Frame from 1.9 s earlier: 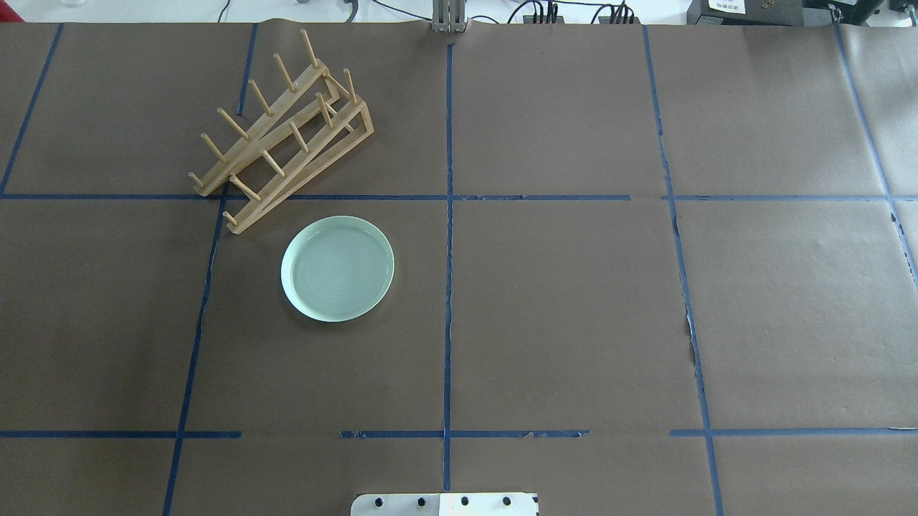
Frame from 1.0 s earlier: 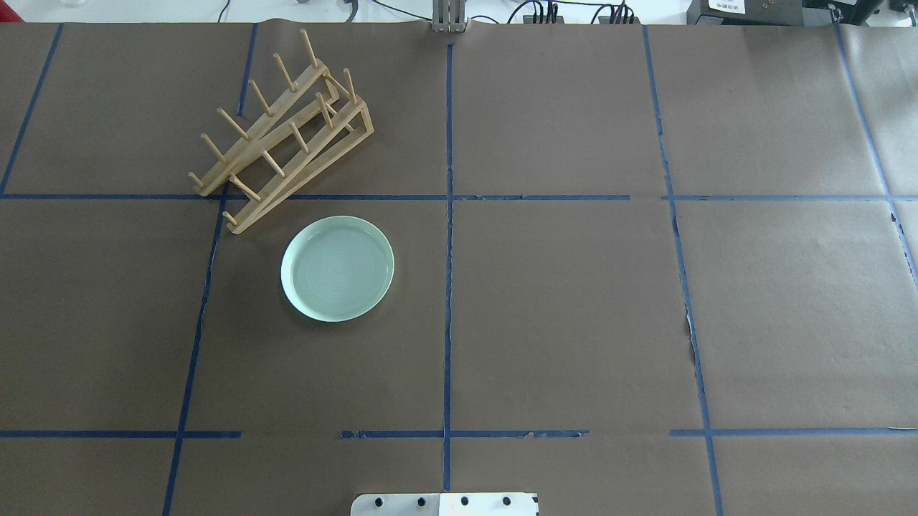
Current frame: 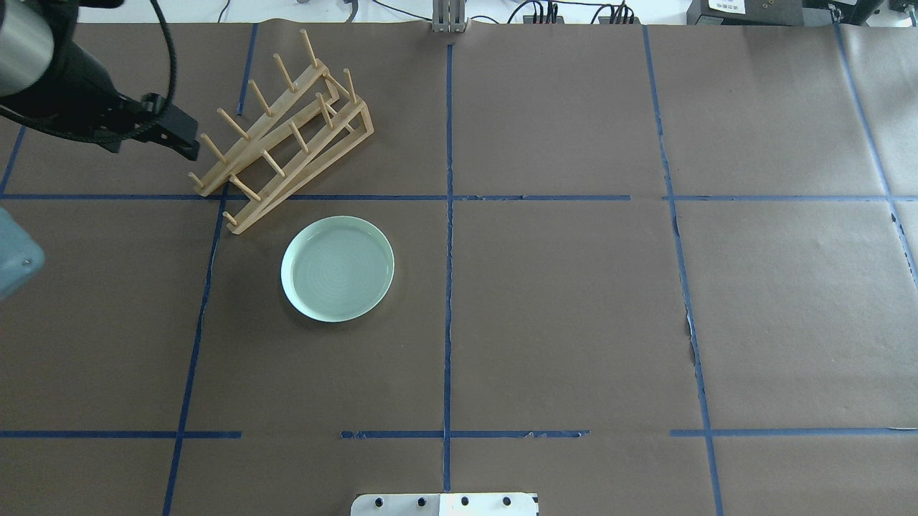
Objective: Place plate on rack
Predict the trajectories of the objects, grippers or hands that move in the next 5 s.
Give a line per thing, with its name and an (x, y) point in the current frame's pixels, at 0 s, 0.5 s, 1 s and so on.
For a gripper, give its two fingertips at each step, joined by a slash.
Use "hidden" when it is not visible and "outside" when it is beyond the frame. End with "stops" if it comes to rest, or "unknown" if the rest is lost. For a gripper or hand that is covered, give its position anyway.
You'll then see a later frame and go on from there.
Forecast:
pale green plate: (337, 268) (337, 268) (337, 268) (337, 268) (337, 268) (336, 270) (329, 262) (305, 210) (222, 80) (235, 11) (263, 2)
robot's left gripper: (122, 145)/(193, 153) (265, 199)/(330, 206) (320, 237)/(377, 244) (353, 267)/(405, 267) (362, 271)/(411, 272) (376, 275)/(402, 275) (390, 273)/(393, 273) (367, 205)/(369, 205) (268, 31)/(270, 30) outside outside

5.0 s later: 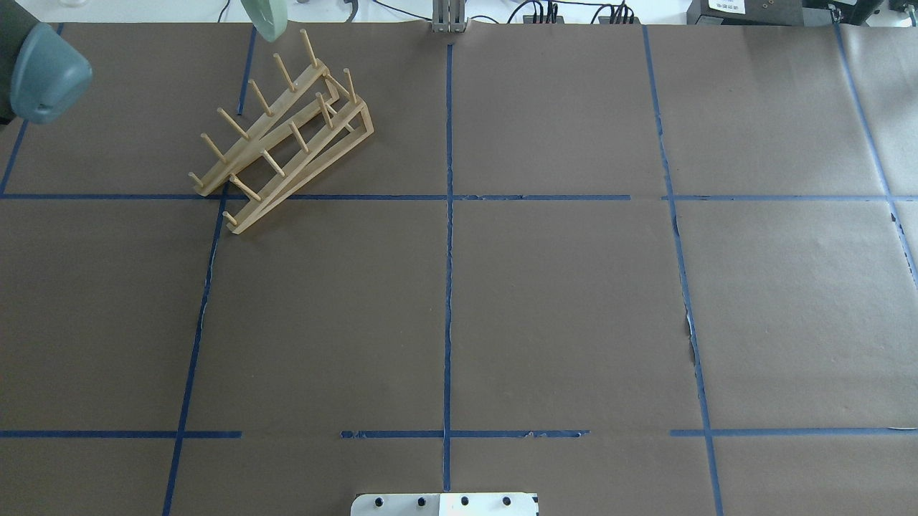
pale green plate: (260, 1) (297, 5) (303, 10) (308, 25) (311, 36) (310, 45) (310, 52) (312, 56) stops
robot's left gripper: outside outside outside outside outside outside (288, 4)/(288, 2) (293, 13)/(293, 10) (291, 44)/outside (285, 49)/(302, 3) (242, 54)/(275, 23)

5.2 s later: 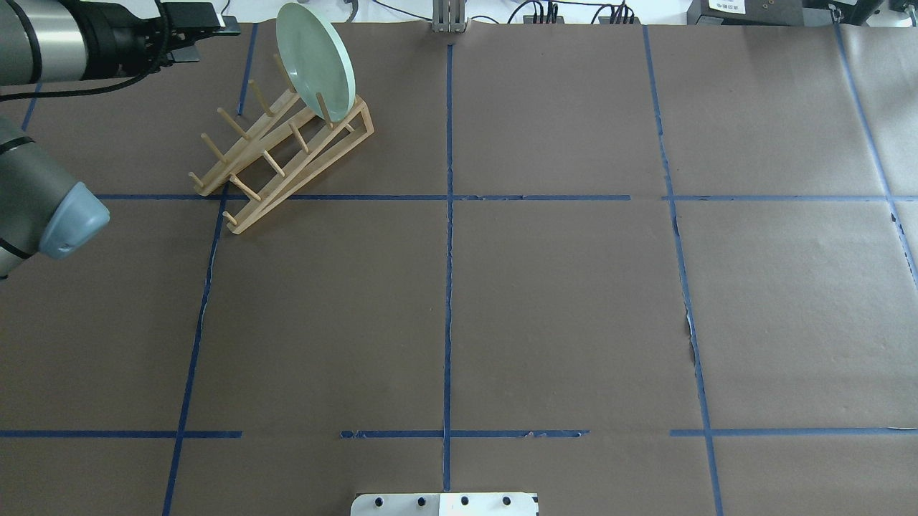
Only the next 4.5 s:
robot's left gripper: (191, 50)/(229, 28) (21, 32)/(72, 43) outside outside outside outside outside outside stops

